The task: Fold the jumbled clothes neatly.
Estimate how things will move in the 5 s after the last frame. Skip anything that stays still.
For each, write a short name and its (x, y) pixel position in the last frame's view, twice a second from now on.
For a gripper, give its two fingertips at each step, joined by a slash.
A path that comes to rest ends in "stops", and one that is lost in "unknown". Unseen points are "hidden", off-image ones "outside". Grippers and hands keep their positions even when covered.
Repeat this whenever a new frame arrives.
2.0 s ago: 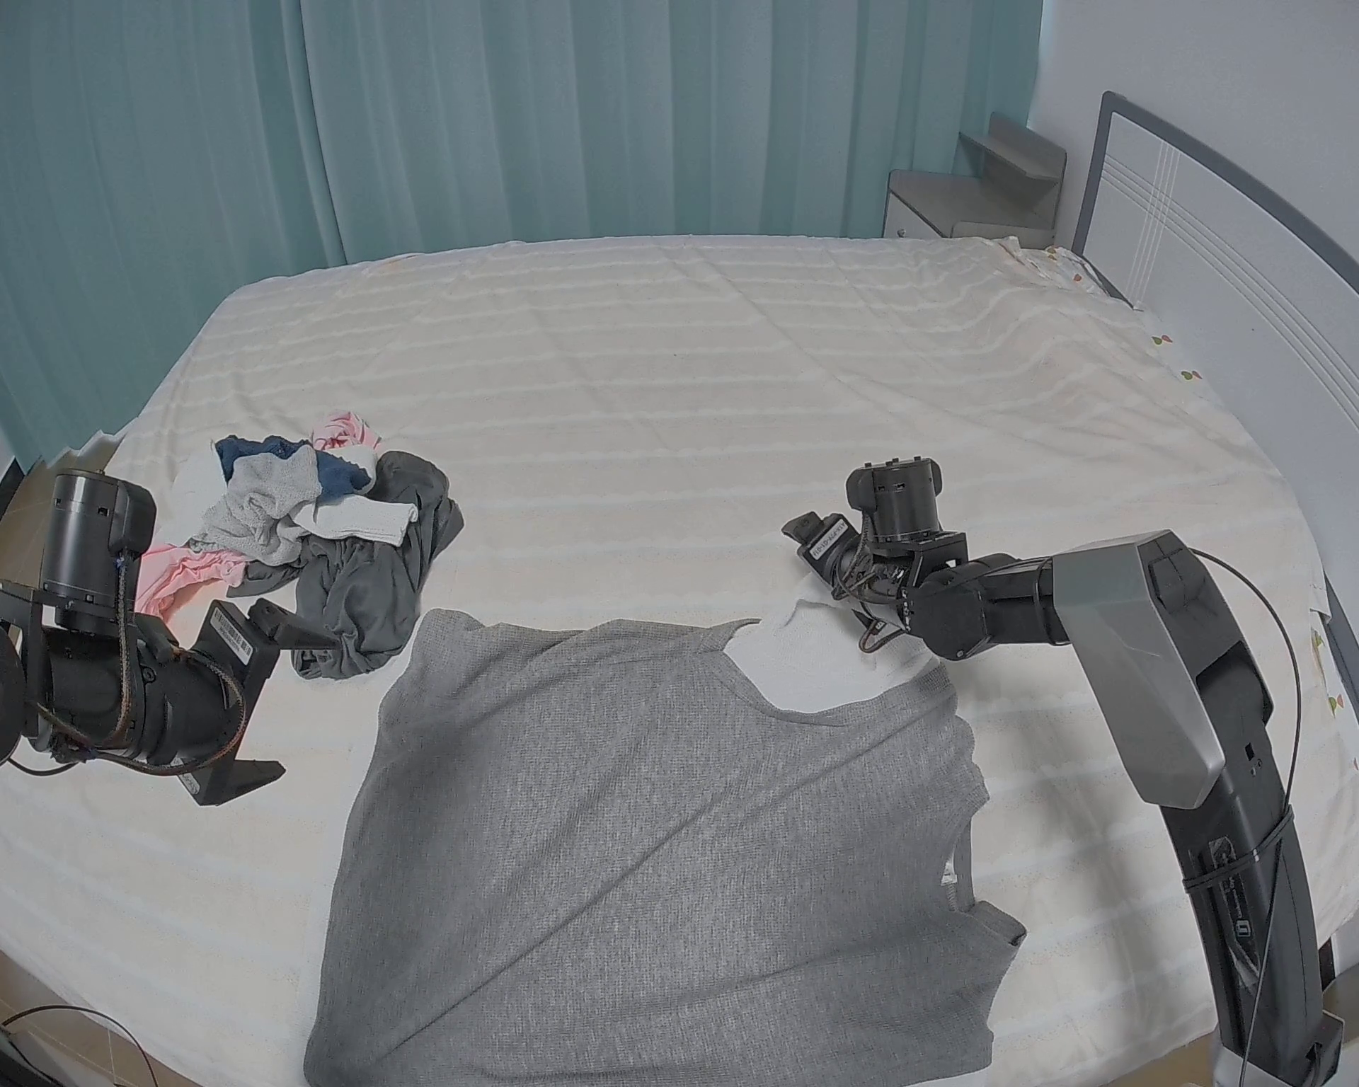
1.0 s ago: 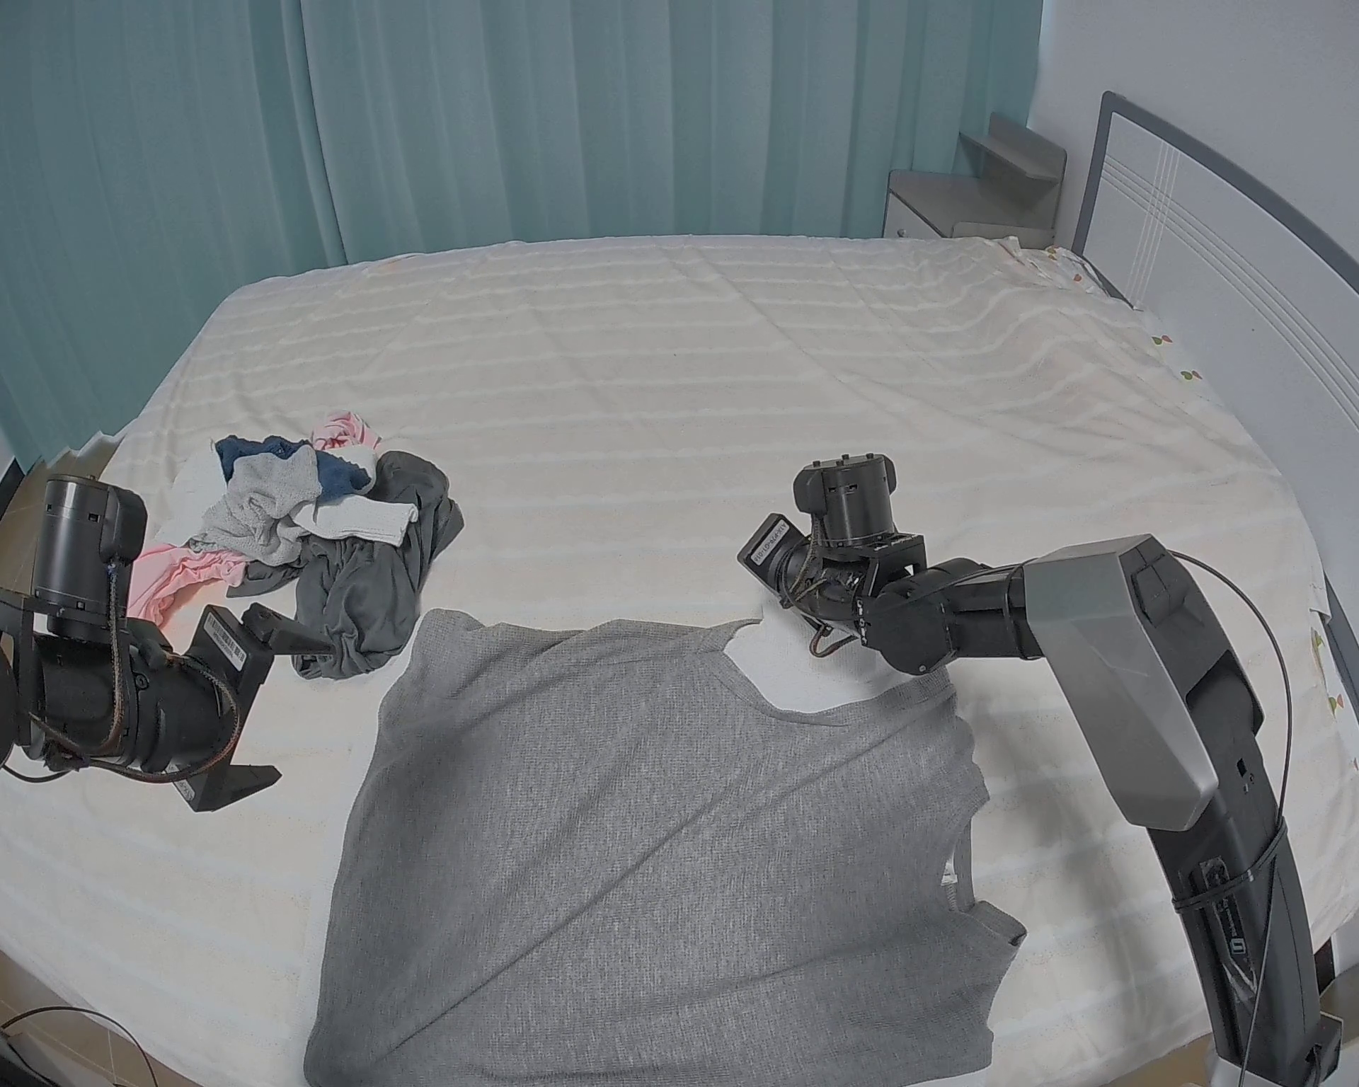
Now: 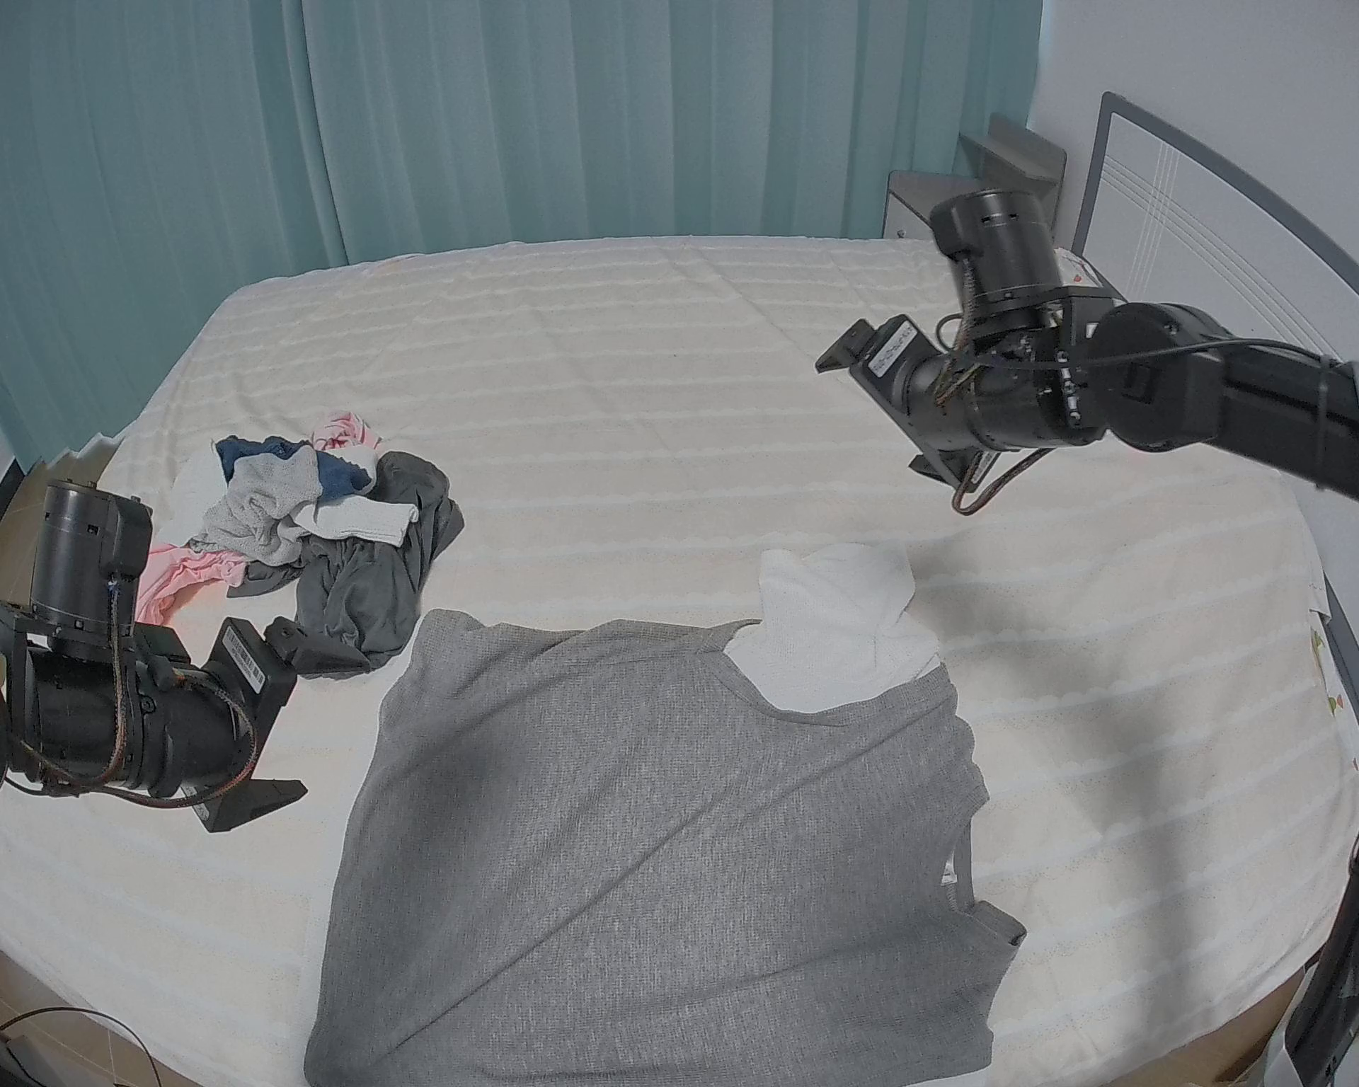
gray shirt with white sleeves: (667, 860) (669, 819) (672, 761) (673, 718) stops
robot's left gripper: (298, 781)/(355, 661) (311, 813)/(371, 696) (326, 906)/(392, 806) (354, 983)/(417, 906) (366, 956)/(426, 884) (372, 948)/(433, 878) (381, 911)/(436, 838) (386, 878)/(389, 874) (365, 887)/(368, 883) stops
robot's right gripper: (828, 357)/(914, 451) (920, 515)/(1006, 595) (1063, 773)/(1129, 828) (1133, 853)/(1178, 900) (1141, 845)/(1183, 893) (1144, 842)/(1184, 891) (1135, 855)/(1175, 902) (1083, 894)/(1129, 937) (1006, 887)/(1068, 912) (936, 858)/(1002, 878) (878, 851)/(943, 868)

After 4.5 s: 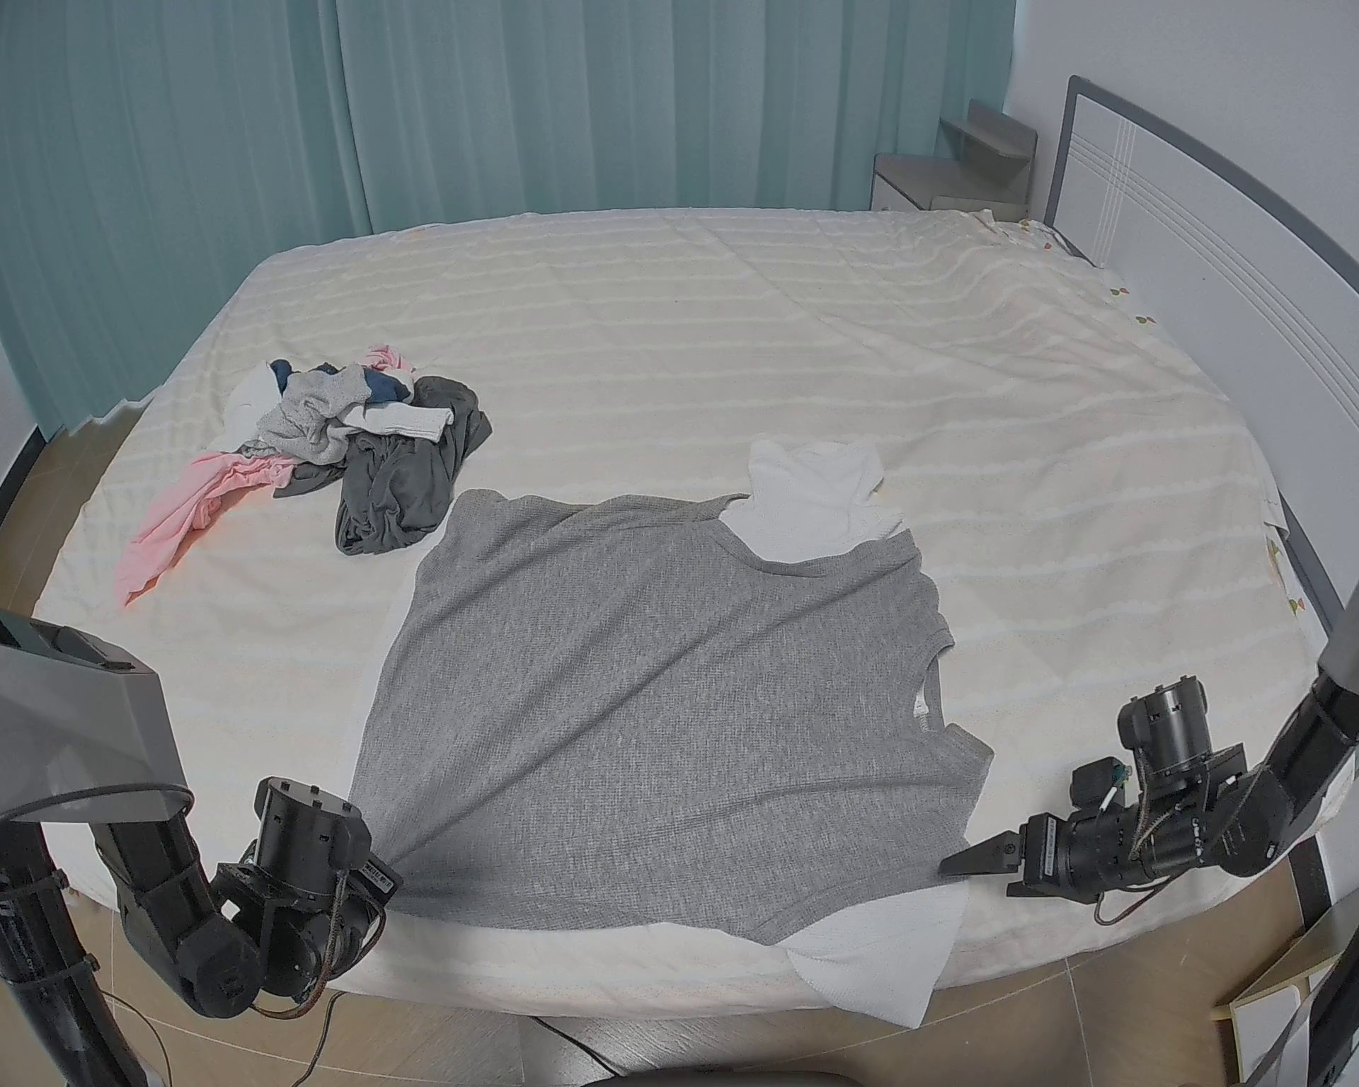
gray shirt with white sleeves: (671, 718) (672, 722) (674, 726) (675, 730) (678, 747) (681, 754) (688, 737) (697, 712) (699, 694) stops
robot's left gripper: (365, 885)/(368, 881) (369, 886)/(372, 882) (371, 891)/(374, 887) (377, 921)/(381, 918) (381, 951)/(385, 949) (392, 958)/(396, 955) (388, 867)/(392, 864) (386, 782)/(390, 779) (417, 709)/(421, 706) (401, 725)/(468, 661) (326, 661)/(397, 595)
robot's right gripper: (936, 858)/(1002, 878) (878, 851)/(943, 868) (902, 870)/(911, 872) (940, 912)/(944, 913) (947, 933)/(951, 934) (959, 949)/(962, 950) (966, 853)/(969, 856) (961, 762)/(963, 765) (942, 699)/(945, 703) (921, 675)/(955, 722) (935, 666)/(983, 734)

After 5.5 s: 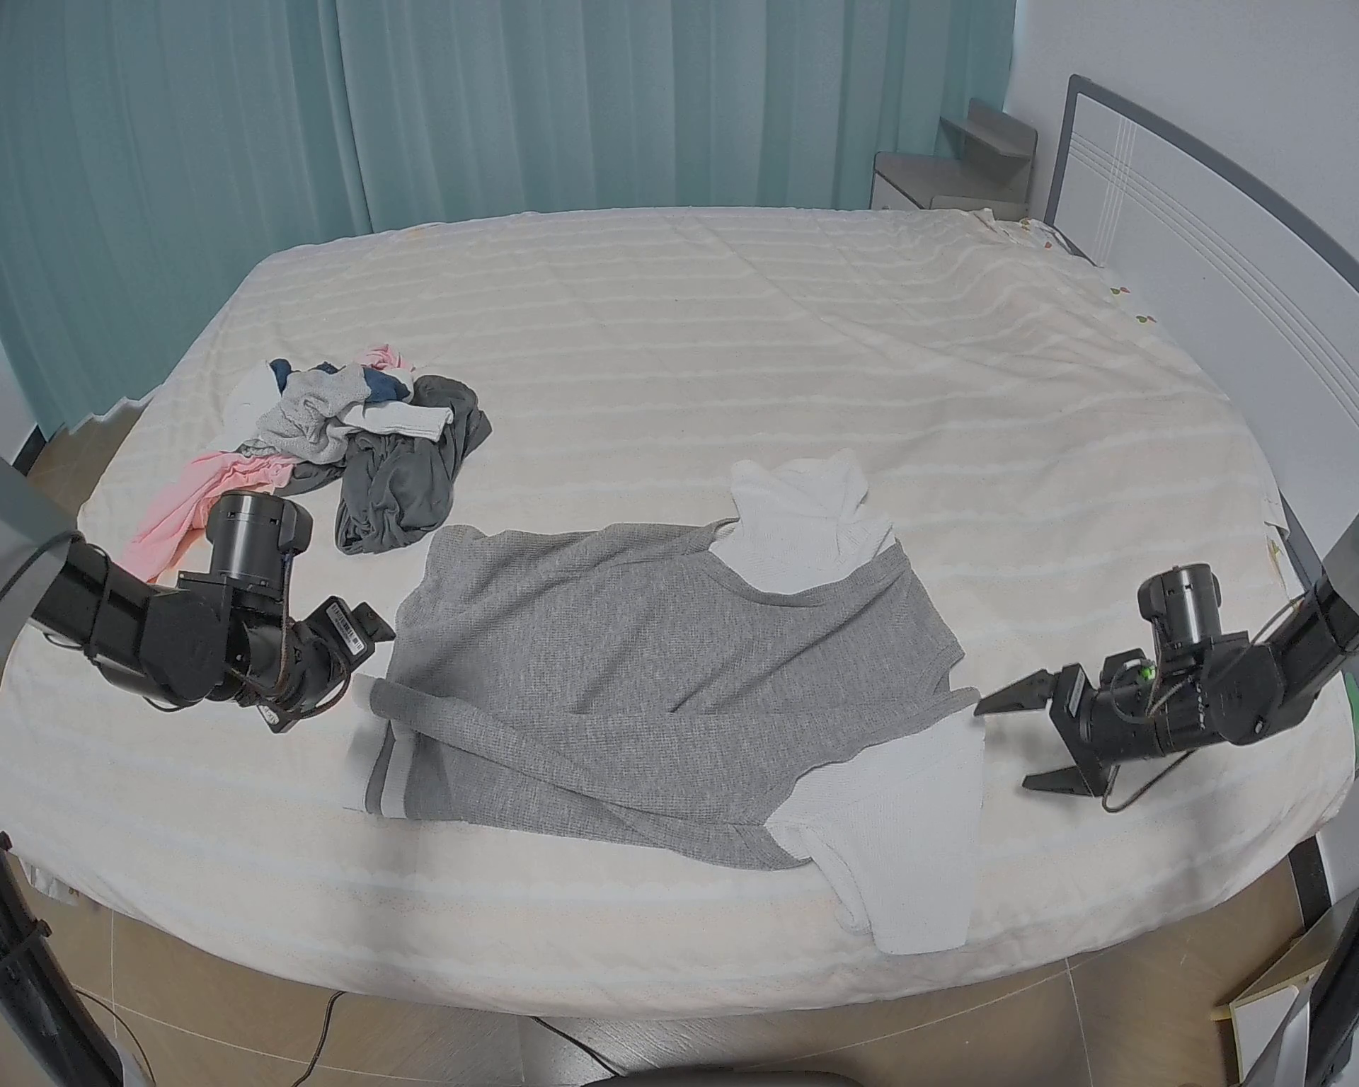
gray shirt with white sleeves: (696, 692) (696, 692) (693, 687) (689, 681) (684, 675) (677, 663) stops
robot's left gripper: (308, 703)/(381, 635) (298, 797)/(365, 719) (282, 817)/(344, 733) (284, 818)/(347, 733) (283, 819)/(347, 735) (278, 818)/(342, 736) (280, 820)/(345, 738) (320, 830)/(396, 757) (341, 850)/(422, 782) stops
robot's right gripper: (976, 716)/(1024, 781) (975, 833)/(1024, 855) (910, 872)/(963, 887) (910, 868)/(912, 869) (885, 665)/(886, 669) (851, 529)/(853, 534) (842, 483)/(871, 548) (867, 482)/(908, 565) (842, 404)/(873, 494) (839, 401)/(873, 488) (856, 441)/(906, 517)

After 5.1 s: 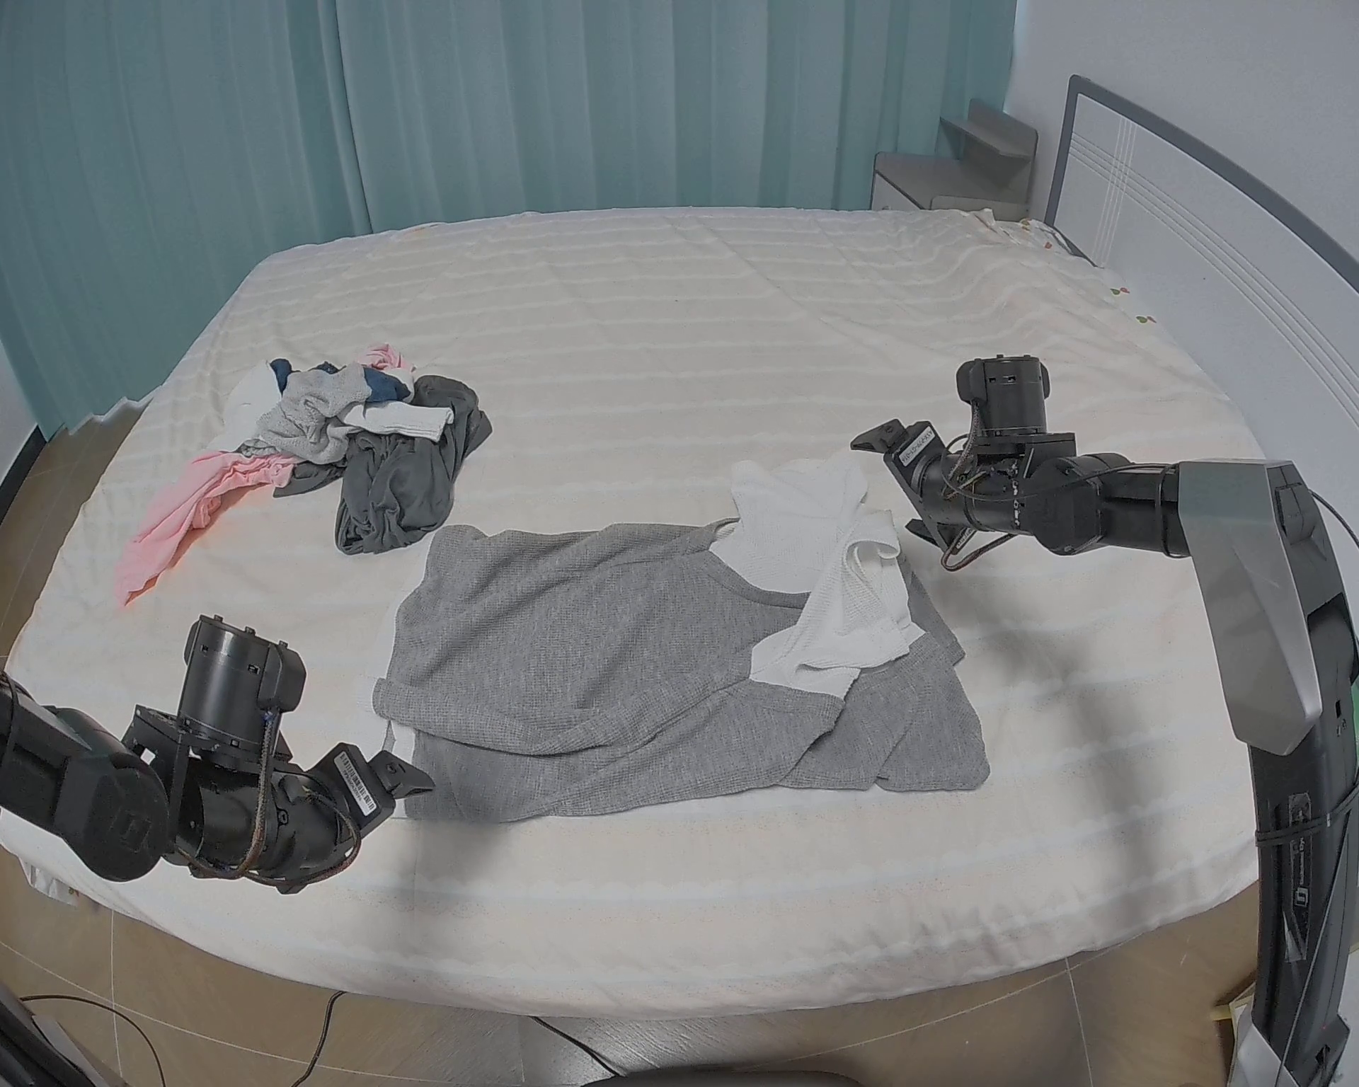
robot's left gripper: (344, 851)/(425, 781) (349, 846)/(430, 777) (350, 830)/(433, 760) (349, 823)/(430, 752) (350, 823)/(430, 751) (348, 828)/(429, 758) stops
robot's right gripper: (858, 440)/(909, 516) (872, 524)/(928, 599) (856, 551)/(914, 621) (850, 568)/(917, 618) (833, 611)/(904, 650) (792, 573)/(862, 615) (732, 516)/(801, 575) (816, 488)/(883, 544) (850, 560)/(915, 600) (842, 567)/(897, 600) (884, 590)/(888, 592)

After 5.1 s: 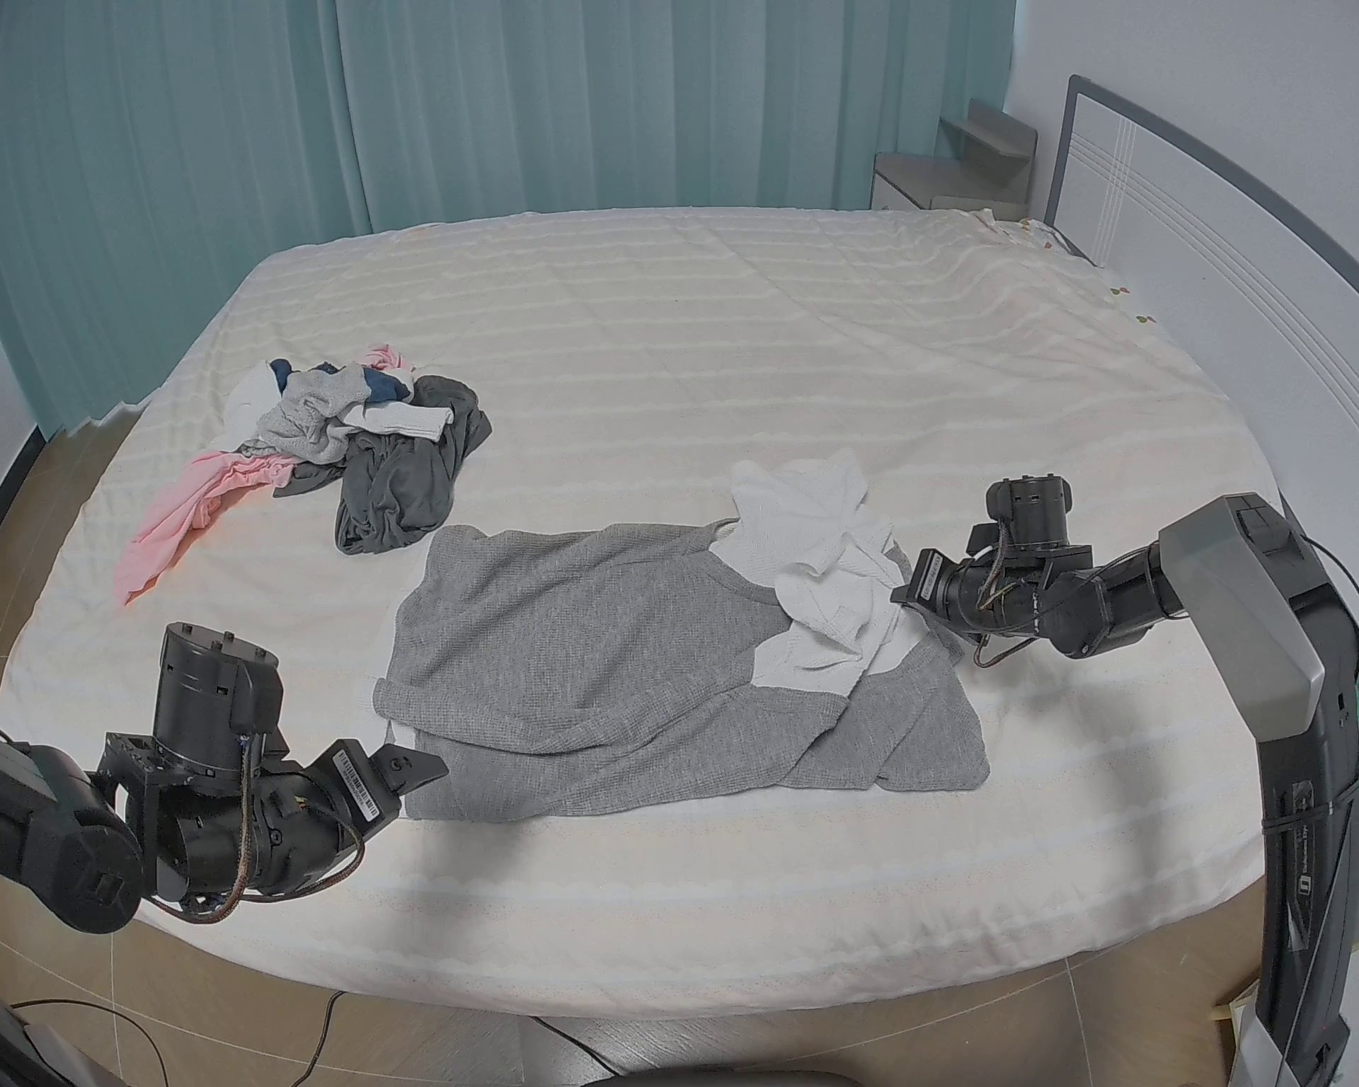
robot's left gripper: (352, 832)/(435, 763) (353, 833)/(437, 765) (356, 828)/(440, 758) (402, 872)/(477, 794) (398, 865)/(464, 786) (404, 819)/(457, 738) (410, 784)/(413, 779) (369, 750)/(372, 745) (363, 742)/(365, 737) (361, 751)/(364, 747) (338, 772)/(342, 768)
robot's right gripper: (895, 588)/(899, 590) (932, 595)/(936, 598) (913, 560)/(975, 612) (962, 630)/(1023, 690) (959, 718)/(1013, 781) (945, 761)/(1004, 820) (923, 762)/(971, 839) (892, 730)/(940, 805) (892, 688)/(941, 754) (937, 696)/(941, 702) (987, 689)/(991, 695)

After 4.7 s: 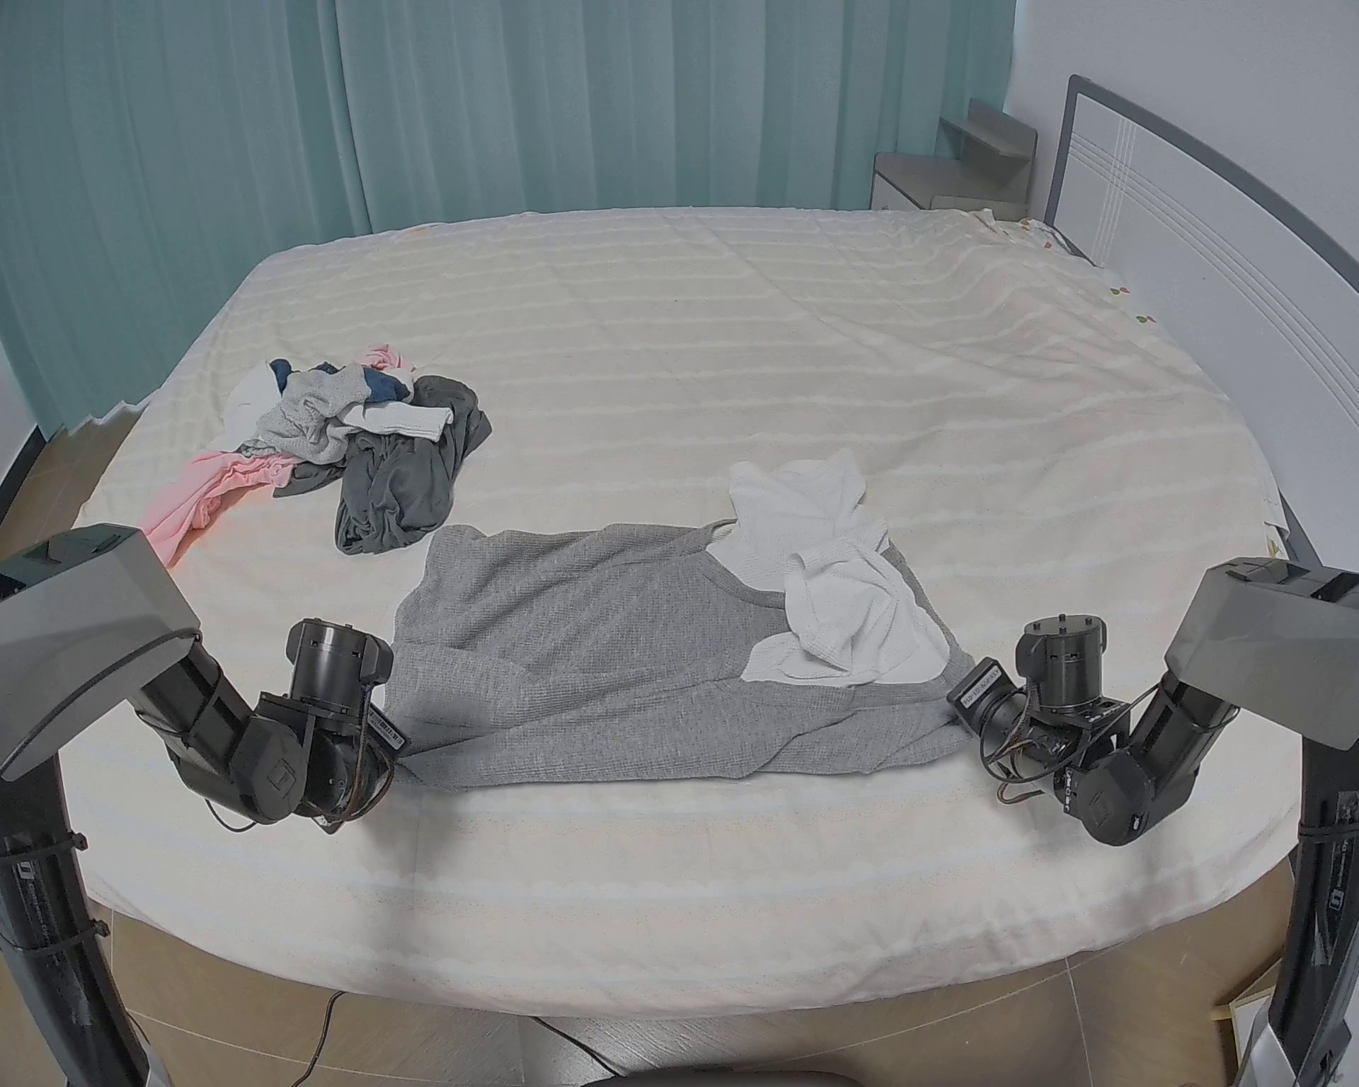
gray shirt with white sleeves: (675, 645) (683, 666) (690, 707) (694, 741) (692, 754) stops
robot's left gripper: (355, 759)/(359, 755) (340, 793)/(344, 789) (335, 836)/(339, 832) (331, 878)/(346, 863) (292, 882)/(354, 807) (255, 879)/(335, 813) (295, 795)/(384, 769) (330, 776)/(407, 757) (352, 776)/(427, 757) (370, 791)/(445, 773) (370, 793)/(443, 777)
robot's right gripper: (962, 686)/(966, 692) (991, 709)/(995, 714) (1009, 800)/(1014, 805) (1012, 833)/(1017, 839) (1002, 799)/(1055, 861) (1029, 781)/(1078, 848) (1035, 773)/(1082, 841) stops

